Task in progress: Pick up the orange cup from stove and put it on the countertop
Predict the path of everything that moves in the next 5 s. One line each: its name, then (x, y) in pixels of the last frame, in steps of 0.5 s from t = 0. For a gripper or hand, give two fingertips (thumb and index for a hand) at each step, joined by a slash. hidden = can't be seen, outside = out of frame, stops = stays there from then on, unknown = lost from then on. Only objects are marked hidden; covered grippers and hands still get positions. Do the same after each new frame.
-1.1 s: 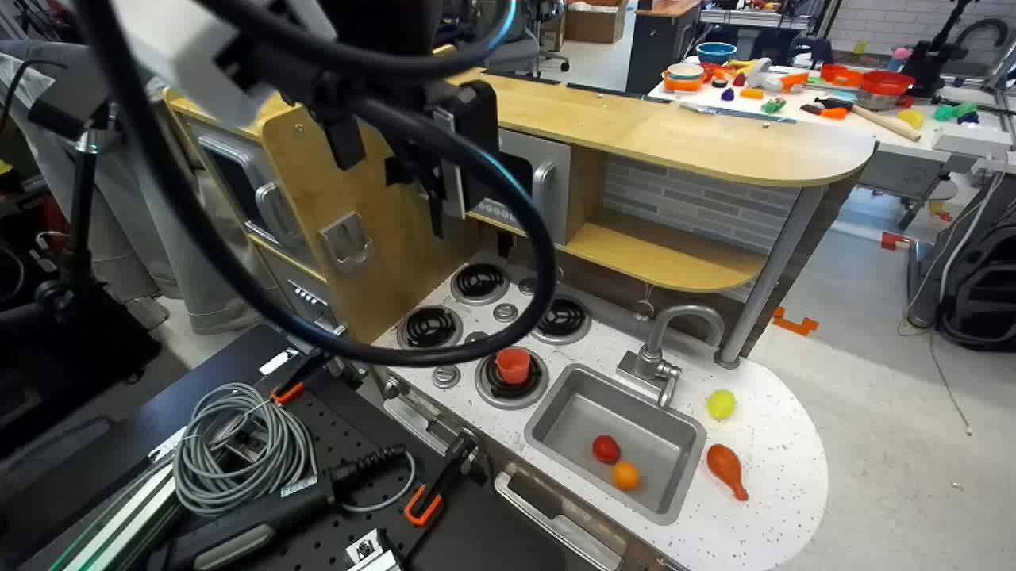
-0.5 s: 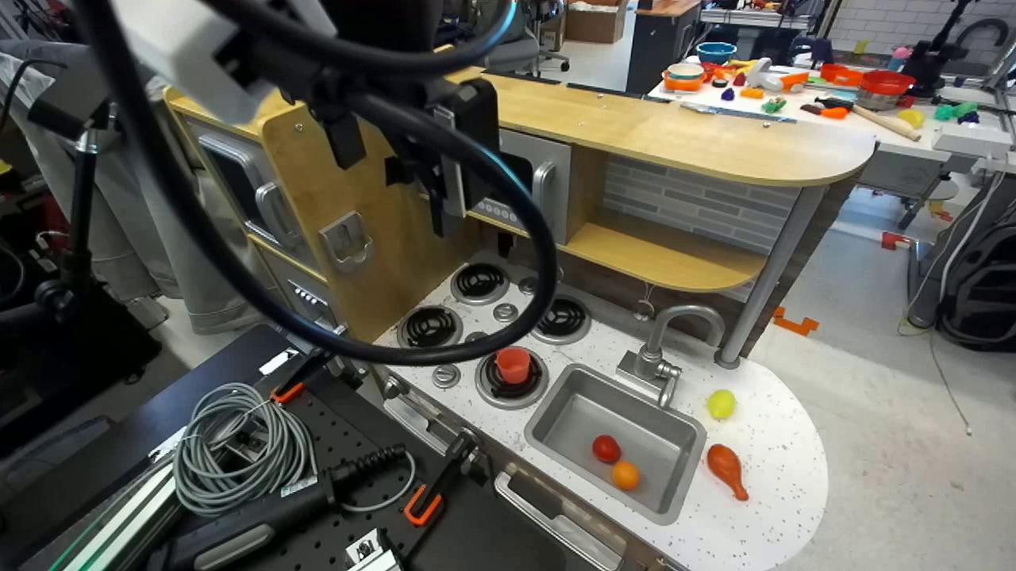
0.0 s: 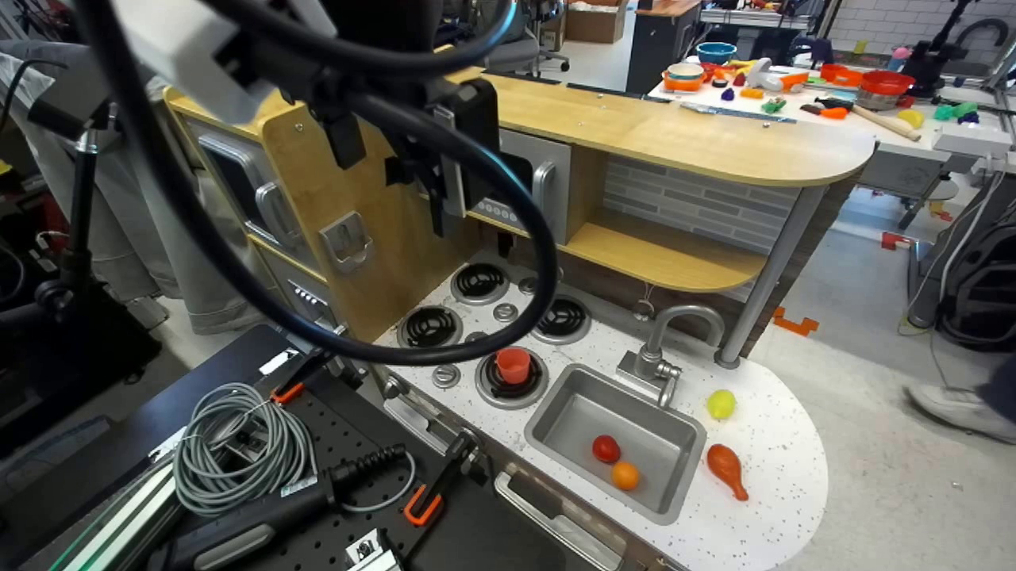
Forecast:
human hand on the left: outside (962, 89)/(946, 98) outside (774, 23)/(761, 20) (720, 31)/(708, 32) (717, 51)/(706, 57) (799, 52)/(787, 57) outside outside outside outside
human hand on the right: outside outside (884, 56)/(892, 67) outside (882, 71)/(896, 80) (882, 83)/(895, 92) outside outside outside outside outside
gripper: (447, 227)/(357, 167) (447, 227)/(357, 168) (472, 307)/(396, 249) (515, 407)/(453, 350) (548, 447)/(497, 394) (562, 422)/(518, 379) (569, 405)/(531, 367) (554, 394)/(521, 360) (543, 394)/(509, 365) (536, 388)/(516, 374) (530, 381)/(528, 380)

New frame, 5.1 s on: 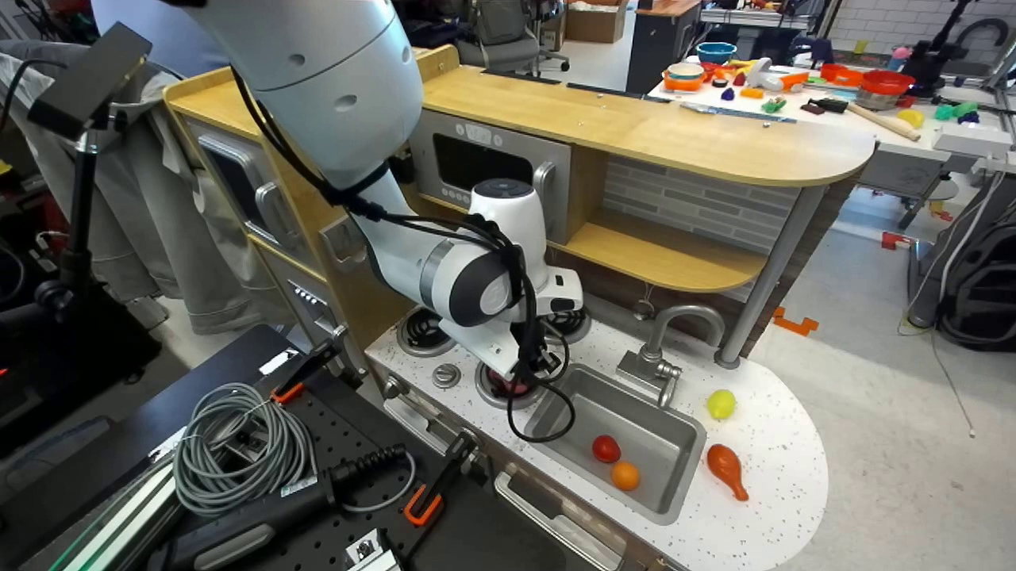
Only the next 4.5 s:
orange cup: (510, 374) (516, 374) hidden hidden (679, 468) (702, 513) (713, 515) stops
human hand on the left: outside outside outside outside outside outside (983, 89)/(972, 100) outside (726, 75)/(708, 78) outside
gripper: (530, 382)/(528, 381) (540, 385)/(537, 383) (582, 397)/(580, 395) (659, 437)/(657, 434) (707, 501)/(706, 497) (721, 548)/(721, 544) (720, 540)/(721, 537) (713, 543)/(716, 523) (714, 477)/(714, 424) (689, 433)/(685, 366)

